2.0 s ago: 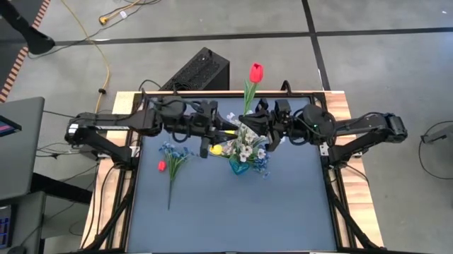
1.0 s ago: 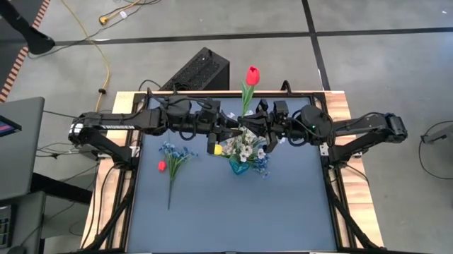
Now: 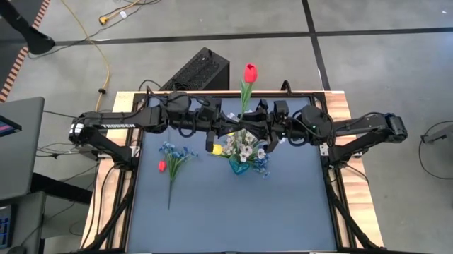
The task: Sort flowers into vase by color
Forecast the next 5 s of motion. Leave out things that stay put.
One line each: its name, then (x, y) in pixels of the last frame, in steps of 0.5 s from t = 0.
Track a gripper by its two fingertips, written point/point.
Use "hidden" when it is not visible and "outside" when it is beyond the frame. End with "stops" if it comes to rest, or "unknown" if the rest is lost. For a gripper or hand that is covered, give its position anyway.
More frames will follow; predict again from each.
red tulip with leaves: (246, 93) (205, 60) (175, 38) (168, 65) (167, 71) (168, 73) (168, 78) (168, 85) (165, 93) stops
robot's left gripper: (242, 127)/(242, 127) (210, 89)/(210, 89) (184, 62)/(184, 62) (178, 82)/(178, 82) (174, 88)/(174, 88) (173, 89)/(173, 89) (173, 91)/(173, 91) (173, 102)/(173, 102) (174, 104)/(176, 106) (175, 107)/(178, 110) (162, 114)/(167, 118)
robot's right gripper: (239, 121)/(238, 115) (253, 128)/(249, 118) (252, 146)/(247, 136) (251, 153)/(247, 143) (251, 153)/(247, 144) (251, 154)/(247, 144) (252, 155)/(248, 146) (253, 156)/(248, 147) (254, 156)/(249, 147) (254, 156)/(249, 147) (256, 162)/(250, 153)

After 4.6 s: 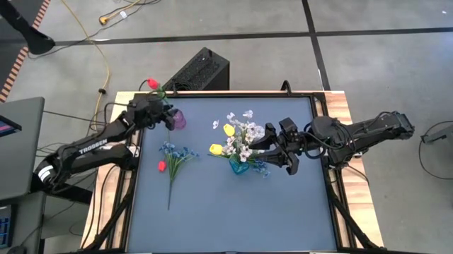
blue flower bunch: (175, 165) (175, 165) (175, 165) (175, 165) (175, 165) (182, 157) (188, 149) (193, 127) (187, 94) (183, 75) (182, 78)
robot's left gripper: (174, 106)/(178, 109) (160, 120)/(165, 123) (163, 149)/(168, 151) (171, 170)/(176, 172) (171, 185)/(177, 187) (171, 184)/(176, 187) (184, 185)/(184, 185) (191, 144)/(191, 144) (179, 98)/(179, 98) (179, 92)/(179, 92) (179, 96)/(179, 96)

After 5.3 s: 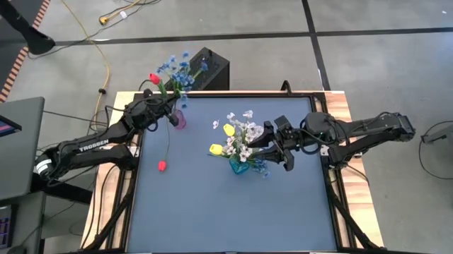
blue flower bunch: (181, 80) (182, 82) (183, 84) (182, 86) (181, 89) (181, 95) (178, 100) stops
robot's left gripper: (178, 97)/(178, 97) (180, 99)/(180, 99) (181, 101)/(181, 101) (181, 103)/(181, 103) (178, 105)/(178, 105) (177, 103)/(180, 106) (173, 103)/(176, 106) (177, 120)/(179, 123) (180, 147)/(181, 150) (166, 152)/(169, 153) (166, 147)/(172, 148)
robot's right gripper: (252, 155)/(247, 147) (260, 171)/(256, 164) (283, 179)/(283, 175) (282, 173)/(282, 170) (282, 174)/(282, 170) (282, 174)/(282, 170) (282, 174)/(282, 170) (282, 171)/(282, 167) (281, 166)/(281, 162) stops

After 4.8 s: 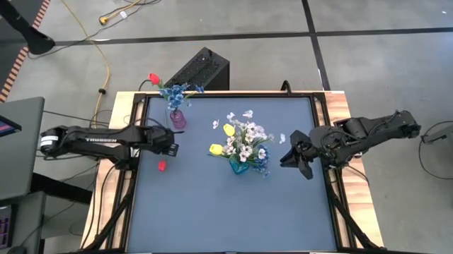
red tulip with bare stem: (166, 146) (166, 146) (162, 150) (162, 154) (166, 157) (170, 161) (204, 136) (211, 130) (211, 130) (214, 132) (221, 131)
robot's left gripper: (164, 147)/(168, 148) (164, 150)/(170, 151) (166, 155)/(166, 155) (159, 186)/(159, 186) (156, 215)/(156, 215) (178, 171)/(178, 171) (208, 132)/(208, 132) (213, 132)/(213, 132) (212, 135)/(212, 135) (212, 136)/(212, 136) (204, 114)/(201, 119)
robot's right gripper: (281, 166)/(280, 162) (282, 170)/(282, 166) (281, 170)/(281, 166) (276, 177)/(274, 172) (269, 203)/(265, 198) (264, 151)/(263, 143) (237, 96)/(238, 87) (228, 102)/(225, 97) (226, 105)/(224, 101) (221, 108)/(220, 108) (235, 104)/(235, 103)

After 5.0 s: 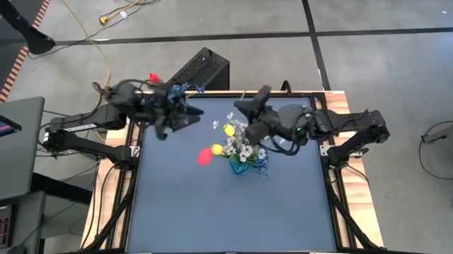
red tulip with bare stem: (221, 131) (243, 90) (230, 91) (217, 92) (209, 94) (208, 94) (205, 101) (203, 99) (185, 90) (162, 78) (152, 65)
robot's left gripper: (204, 114)/(201, 119) (210, 104)/(210, 114) (211, 85)/(212, 99) (213, 87)/(214, 102) (212, 89)/(213, 103) (212, 89)/(214, 103) (213, 92)/(213, 106) (213, 102)/(213, 105) (211, 104)/(211, 104) (175, 86)/(175, 86) (164, 56)/(164, 56)
robot's right gripper: (235, 104)/(235, 103) (240, 101)/(240, 100) (227, 102)/(227, 101) (213, 101)/(213, 100) (212, 103)/(213, 102) (212, 104)/(212, 103) (208, 110)/(209, 109) (209, 112)/(209, 111) (211, 116)/(212, 109) (237, 110)/(238, 98) (237, 118)/(238, 107)

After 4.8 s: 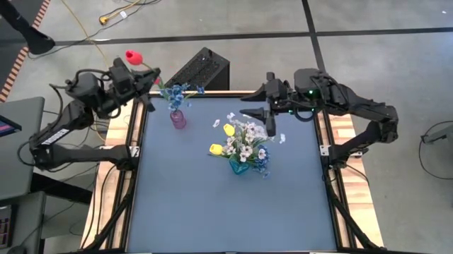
red tulip with bare stem: (149, 71) (158, 56) (163, 56) (165, 66) (167, 76) (169, 84) (170, 88) (172, 88) (174, 89) (175, 93) (176, 96)
robot's left gripper: (161, 70)/(161, 70) (166, 45)/(166, 45) (172, 57)/(172, 57) (174, 70)/(174, 70) (170, 79)/(170, 79) (172, 87)/(172, 87) (172, 90)/(172, 90) (175, 95)/(175, 95) (174, 90)/(175, 91) (176, 95)/(177, 96) (170, 91)/(172, 93)
robot's right gripper: (240, 112)/(241, 100) (234, 132)/(235, 120) (237, 132)/(237, 122) stops

